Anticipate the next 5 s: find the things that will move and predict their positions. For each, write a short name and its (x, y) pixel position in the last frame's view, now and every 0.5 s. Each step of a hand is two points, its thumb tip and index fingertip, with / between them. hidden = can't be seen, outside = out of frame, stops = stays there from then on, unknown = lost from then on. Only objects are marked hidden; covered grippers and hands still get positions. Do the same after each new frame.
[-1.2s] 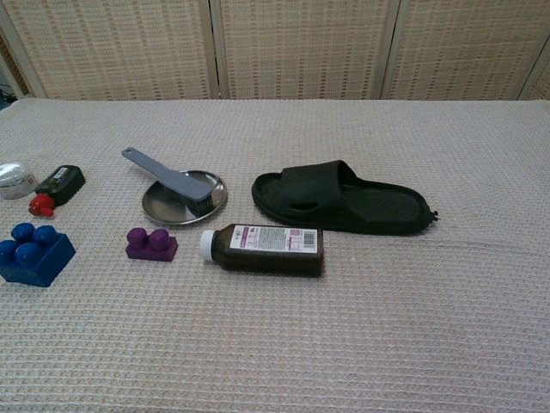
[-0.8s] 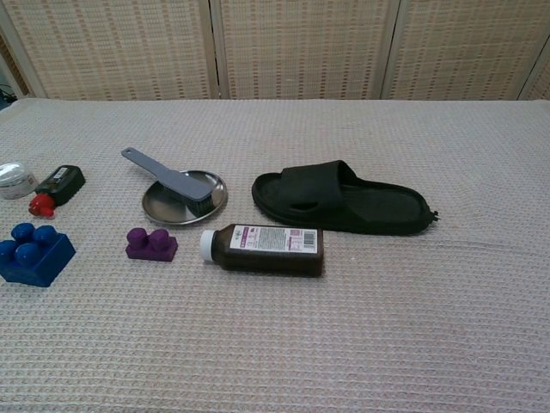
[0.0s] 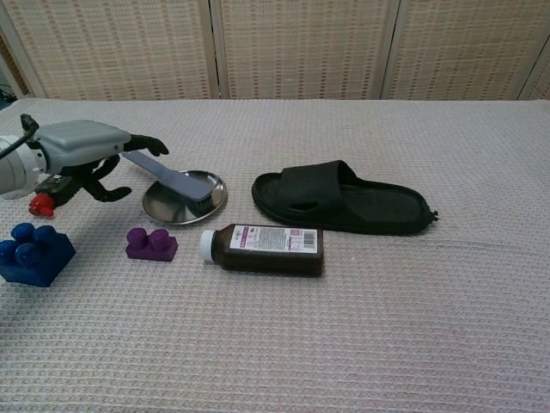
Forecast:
grey scrub brush: (174, 182) (174, 182) (168, 185) (170, 168) (193, 160) (238, 168) (277, 167) (272, 168) (268, 174) (258, 177) (222, 167)
left robot hand: (130, 190)/(167, 152) (162, 193)/(198, 163) (163, 197)/(188, 176) (166, 182)/(187, 160) (183, 176)/(207, 150) (229, 184)/(252, 157) (263, 180)/(288, 155) (261, 181)/(284, 154) (267, 187)/(290, 163) (268, 190)/(292, 169) (234, 181)/(259, 160)
right robot hand: outside outside outside outside (462, 212)/(404, 170) (443, 243)/(384, 212) (440, 246)/(382, 214) (439, 246)/(381, 214) (440, 245)/(382, 213) (443, 244)/(383, 213) (447, 236)/(386, 201)

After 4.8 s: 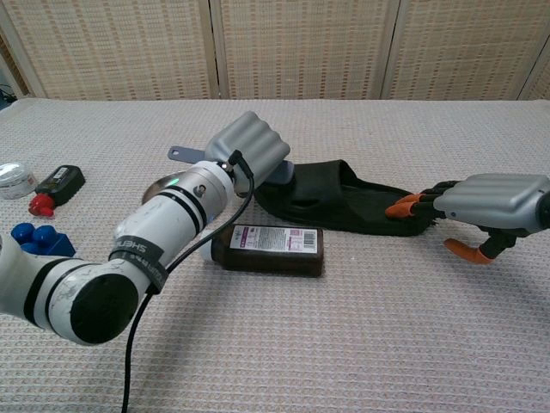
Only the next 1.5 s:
grey scrub brush: (240, 169) (196, 165) (151, 173) (165, 182)
left robot hand: (251, 182)/(277, 161) (208, 179)/(232, 159) (161, 191)/(187, 172) (164, 198)/(190, 176)
right robot hand: (446, 243)/(387, 213) (448, 226)/(386, 183) (487, 172)/(416, 100) (488, 178)/(415, 106)

